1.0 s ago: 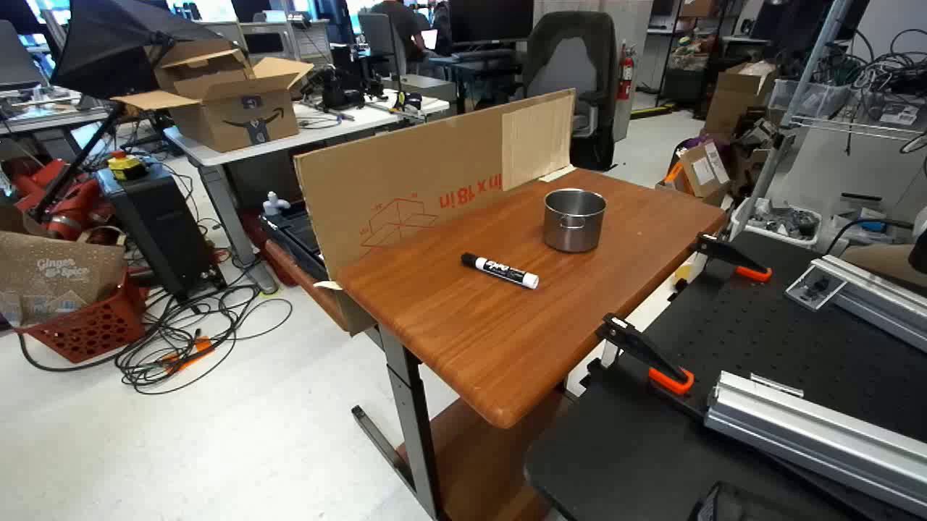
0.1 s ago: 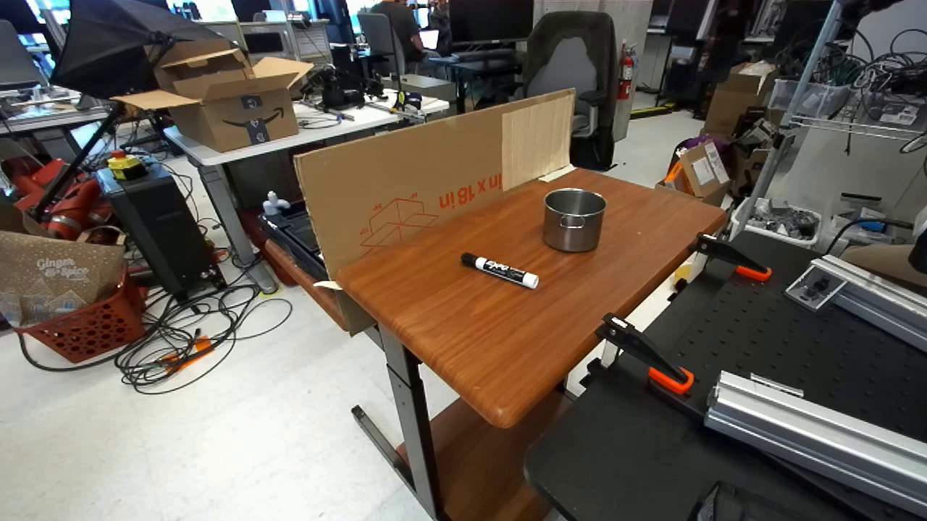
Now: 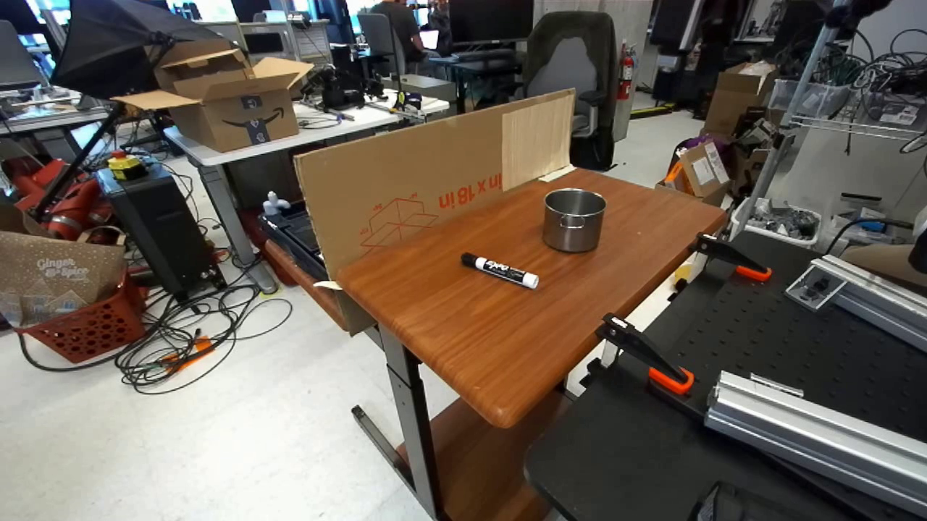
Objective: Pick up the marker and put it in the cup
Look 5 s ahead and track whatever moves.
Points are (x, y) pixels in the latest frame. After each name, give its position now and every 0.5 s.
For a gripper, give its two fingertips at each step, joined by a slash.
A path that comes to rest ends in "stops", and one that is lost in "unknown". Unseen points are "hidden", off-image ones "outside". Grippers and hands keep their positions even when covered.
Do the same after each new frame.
black and white marker: (500, 271) (500, 271) (500, 271) (500, 271) (500, 270) (500, 270) (500, 269) (506, 260) (525, 232) (552, 190) (577, 158)
gripper: (702, 85)/(668, 98) (611, 131)/(574, 148) (554, 188)/(514, 208) (510, 223)/(470, 248) (497, 240)/(458, 267) (487, 255)/(460, 275) (481, 257)/(472, 264) (484, 251)/(475, 258) (509, 203)/(500, 210) (556, 154)/(546, 160) (591, 114)/(580, 119)

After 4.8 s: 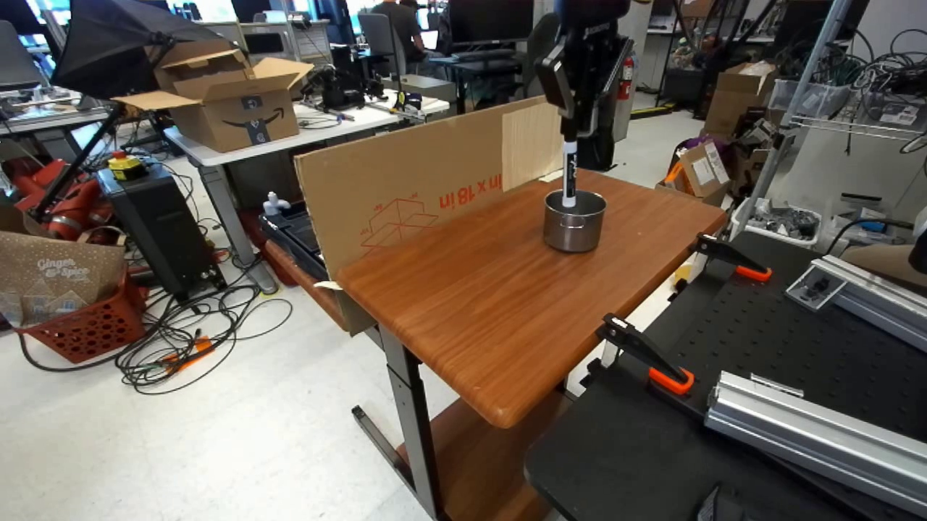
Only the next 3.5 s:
black and white marker: (569, 165) (587, 149) (589, 164) (579, 182) (569, 200) (569, 206) stops
gripper: (580, 129)/(570, 134) (601, 111)/(591, 115) (603, 127)/(592, 131) (588, 155)/(578, 159) (576, 173)/(566, 177) (562, 174)/(552, 178) (568, 184)/(550, 192) (579, 171)/(539, 189)

